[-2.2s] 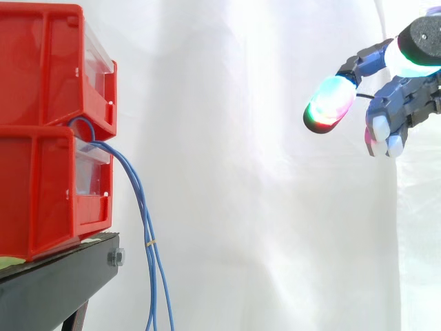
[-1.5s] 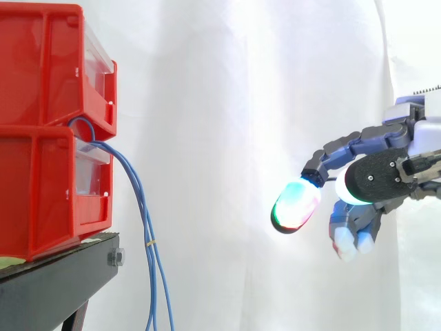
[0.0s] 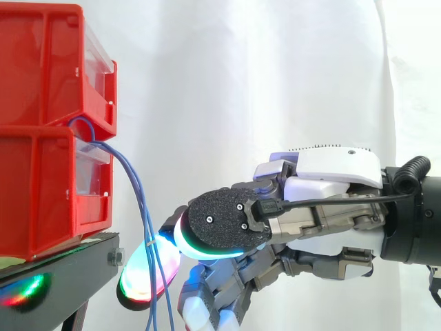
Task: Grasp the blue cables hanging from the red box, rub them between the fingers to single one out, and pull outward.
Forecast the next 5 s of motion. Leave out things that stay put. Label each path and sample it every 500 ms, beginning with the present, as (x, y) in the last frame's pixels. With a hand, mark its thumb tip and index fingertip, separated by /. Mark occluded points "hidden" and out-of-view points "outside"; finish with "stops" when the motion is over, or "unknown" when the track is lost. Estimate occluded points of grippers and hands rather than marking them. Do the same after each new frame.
bundle of blue cables: (142, 205) (150, 204) (158, 202) (167, 200) (194, 196) (225, 166) (235, 152) (242, 144) (250, 141) (255, 137) (258, 131)
robot hand with glowing fingertips: (182, 233)/(136, 287) (178, 222)/(136, 277) (175, 208)/(138, 263) (177, 193)/(141, 249) (199, 177)/(165, 235) (232, 140)/(202, 194) (255, 122)/(218, 175) (264, 115)/(223, 161) (271, 98)/(227, 150) (275, 82)/(233, 144) (274, 72)/(240, 139)

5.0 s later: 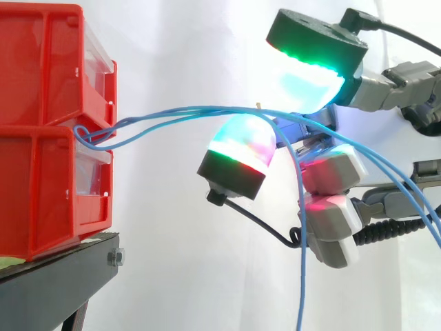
bundle of blue cables: (258, 131) (262, 121) (265, 115) (268, 109) (279, 112) (283, 112) (291, 116) stops
robot hand with glowing fingertips: (274, 72)/(240, 139) (274, 80)/(245, 128) (278, 66)/(252, 118) (282, 51)/(258, 107) (288, 48)/(264, 100) (305, 47)/(266, 97) (293, 36)/(274, 94) (298, 35)/(271, 96) (309, 38)/(265, 98) (315, 45)/(266, 98) (317, 55)/(271, 97)

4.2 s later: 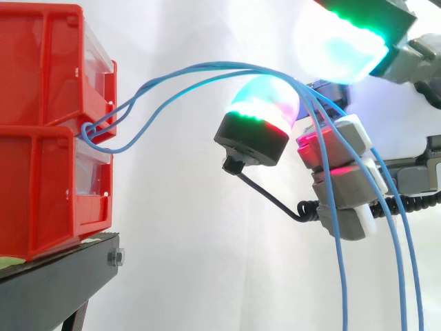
bundle of blue cables: (286, 117) (289, 117) (292, 117) (295, 117) (296, 114) (296, 117) (289, 109) stops
robot hand with glowing fingertips: (313, 39)/(263, 99) (316, 49)/(268, 98) (319, 59)/(272, 96) (311, 41)/(274, 96) (296, 33)/(274, 95) (294, 40)/(277, 97) (303, 37)/(277, 90) (316, 45)/(266, 85) (295, 36)/(267, 86) (295, 36)/(267, 87) (300, 30)/(269, 87)

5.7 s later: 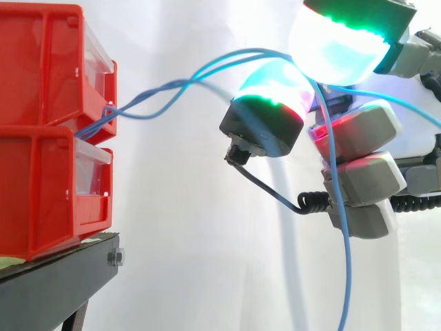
bundle of blue cables: (262, 117) (258, 119) (257, 120) (257, 122) (259, 134) (258, 140) (252, 138) (245, 141) (238, 153) (231, 165) (224, 168)
robot hand with glowing fingertips: (309, 46)/(273, 84) (304, 39)/(273, 84) (299, 33)/(273, 85) (305, 44)/(275, 88) (309, 42)/(275, 89) (303, 38)/(273, 89) (295, 43)/(272, 91) (304, 56)/(285, 102) (338, 81)/(321, 125) (372, 106)/(356, 148) (368, 105)/(353, 146)

